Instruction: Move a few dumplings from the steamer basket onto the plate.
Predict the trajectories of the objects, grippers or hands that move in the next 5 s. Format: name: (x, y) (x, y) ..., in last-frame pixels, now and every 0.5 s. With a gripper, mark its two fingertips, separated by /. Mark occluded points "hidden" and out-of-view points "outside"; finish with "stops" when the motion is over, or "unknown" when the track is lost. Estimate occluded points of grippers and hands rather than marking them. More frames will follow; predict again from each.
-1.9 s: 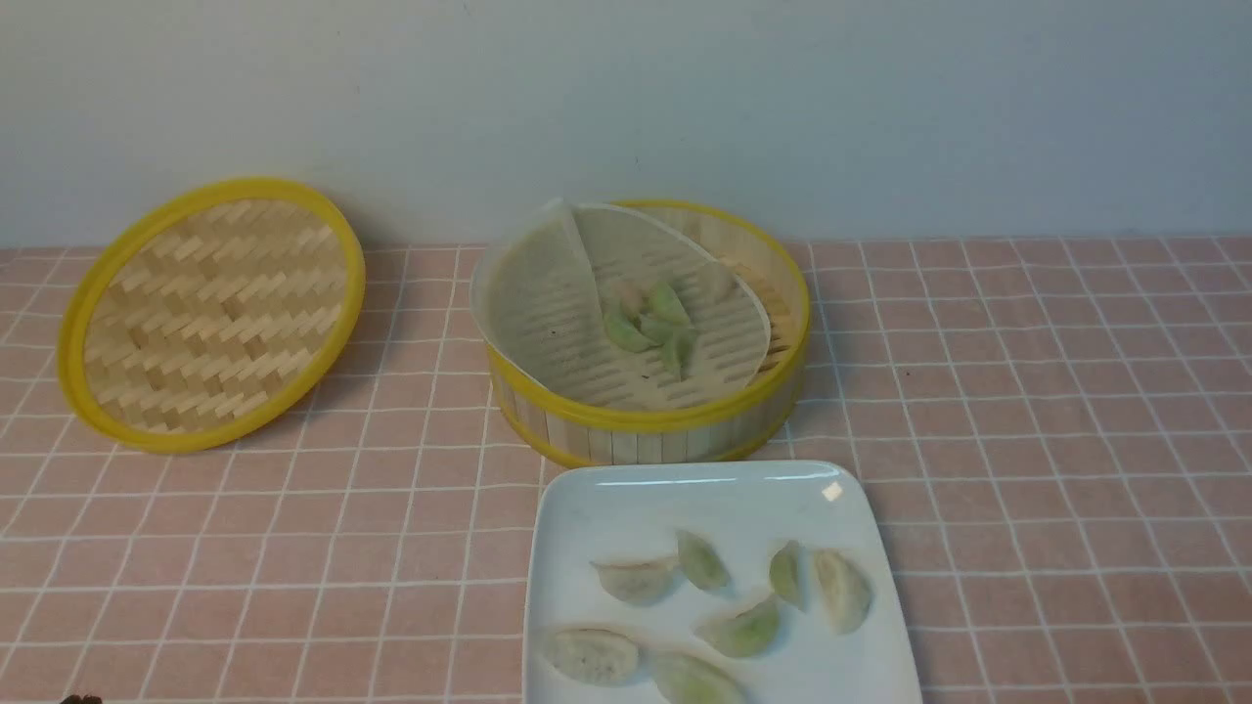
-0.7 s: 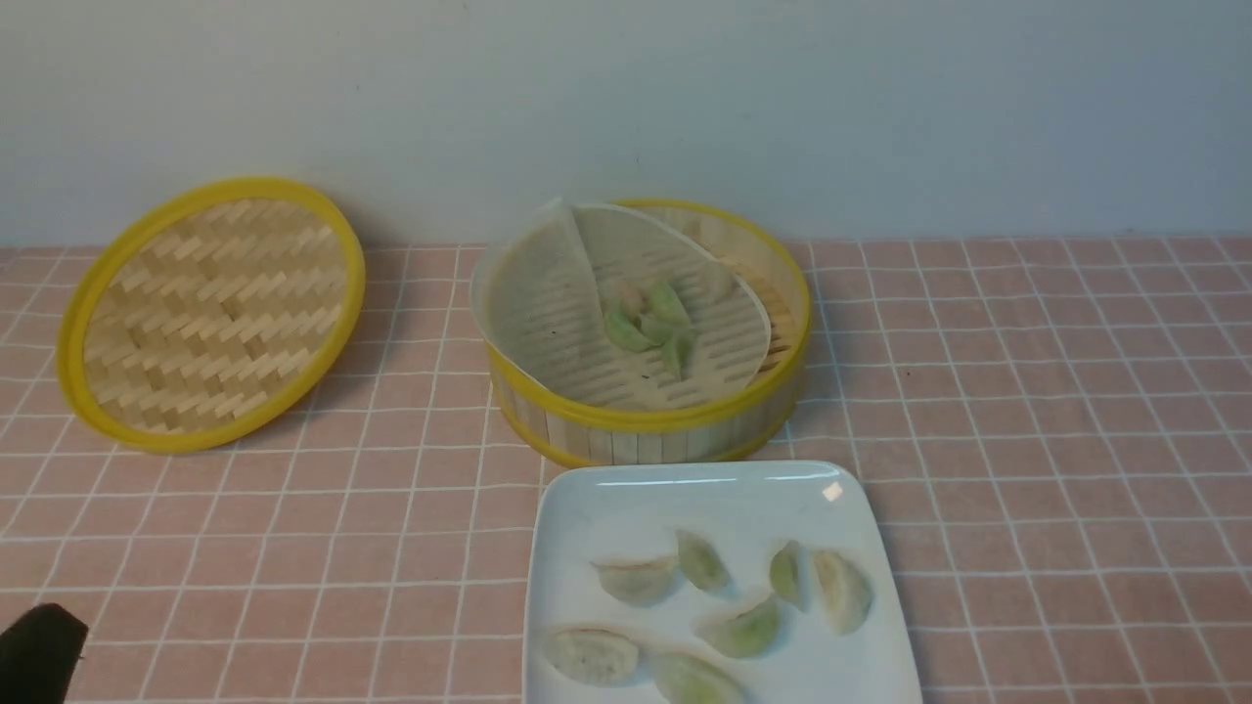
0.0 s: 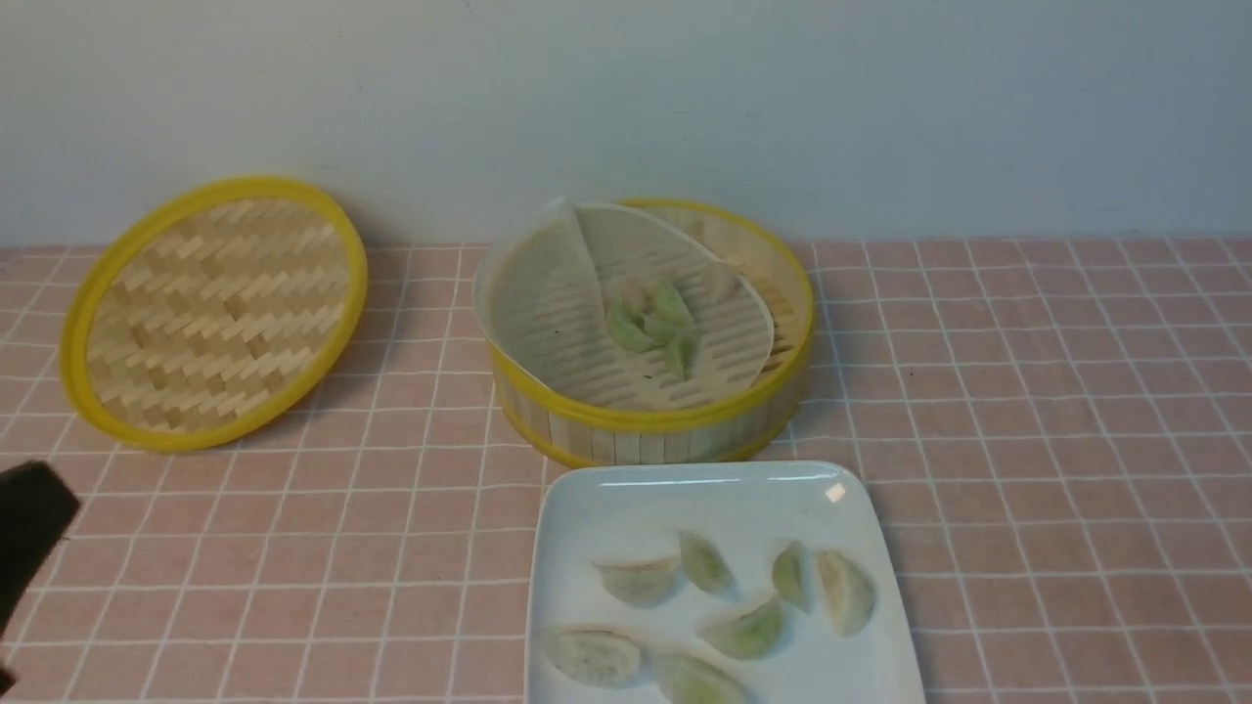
green dumpling: (624, 329) (624, 329) (624, 329) (624, 329) hidden hidden hidden hidden (603, 528) stops
robot's left gripper: (53, 491)/(53, 491) (415, 286)/(415, 286) (604, 292)/(604, 292) (609, 301)/(654, 329) (610, 320)/(650, 350) (581, 290)/(624, 322) (543, 425)/(596, 452) (621, 479)/(670, 511) (619, 466)/(679, 491) (480, 303)/(480, 303) (304, 427)/(304, 427)
robot's right gripper: outside outside outside outside outside outside outside outside (1141, 411)/(1142, 411) (850, 305)/(858, 302) (702, 322)/(751, 303)

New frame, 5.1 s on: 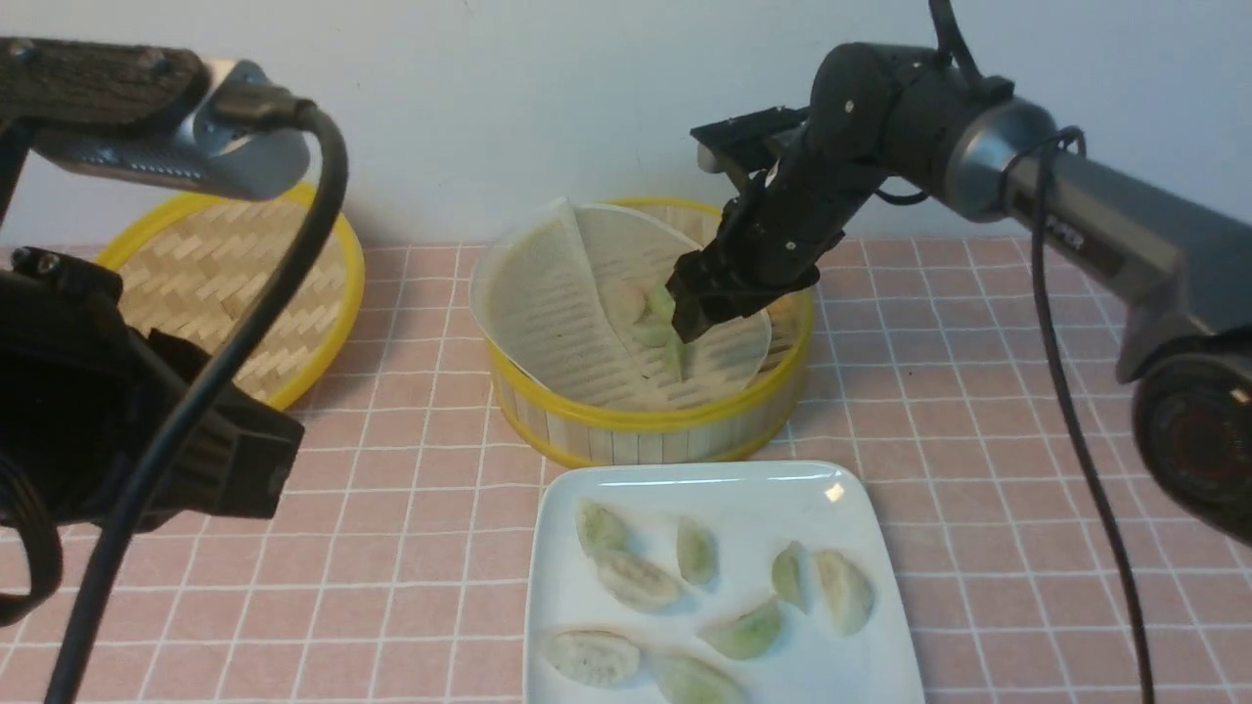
green dumpling: (677, 352) hidden hidden hidden (716, 585) stops
green dumpling: (665, 303) (665, 303) (665, 303) (665, 303) (665, 303) (665, 303) (668, 308) hidden hidden (785, 673) (783, 684)
robot's left gripper: (284, 449)/(284, 449) (247, 469)/(247, 469) (238, 470)/(238, 470) (223, 461)/(223, 461) (224, 457)/(224, 457) (203, 496)/(203, 496) (202, 499)/(202, 499) (202, 500)/(202, 500) (208, 491)/(208, 491) (210, 489)/(210, 489) (211, 505)/(211, 505)
robot's right gripper: (684, 327)/(734, 308) (654, 360)/(697, 339) (689, 264)/(707, 258) (772, 502)/(792, 496) (698, 436)/(757, 416) (658, 279)/(707, 258) (658, 307)/(689, 290) (671, 220)/(689, 214) (780, 452)/(803, 444) (780, 650)/(822, 630) (961, 481)/(976, 473)

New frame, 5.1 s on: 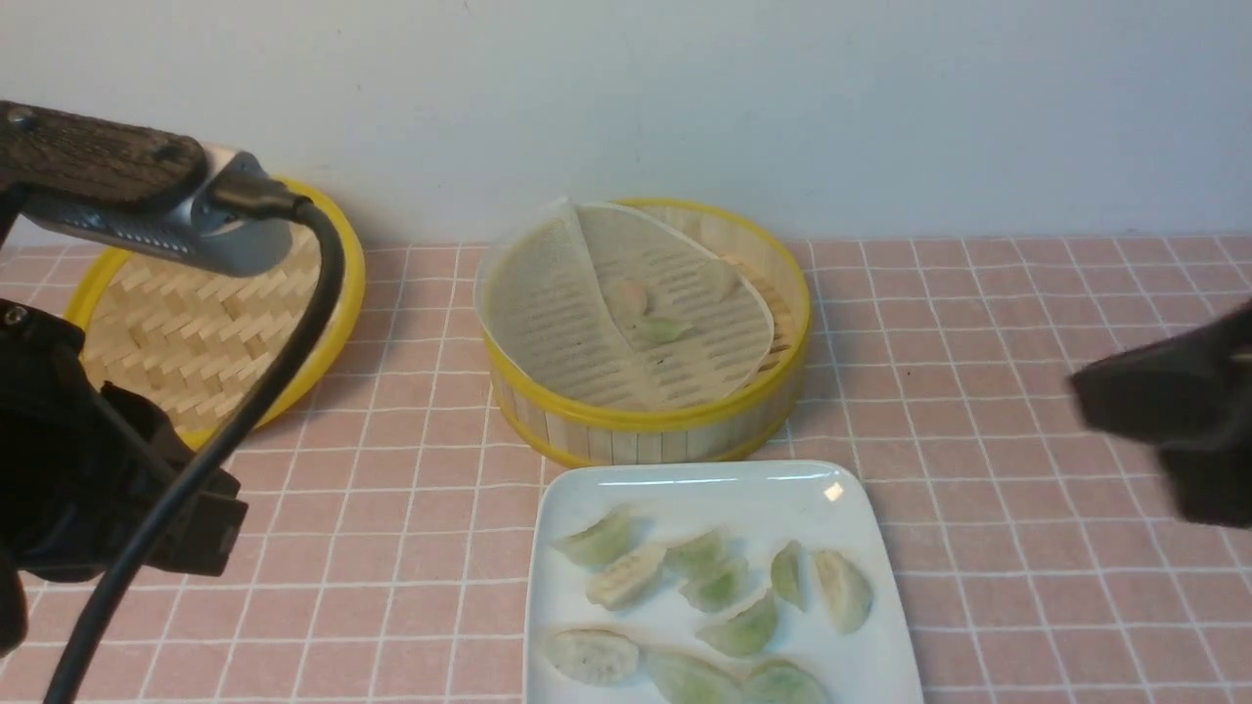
robot's left gripper: (211, 504)/(211, 504) (264, 433)/(264, 433) (85, 452)/(85, 452) outside outside outside stops
robot's right gripper: (1087, 410)/(1091, 408) outside outside outside outside outside outside outside outside outside outside

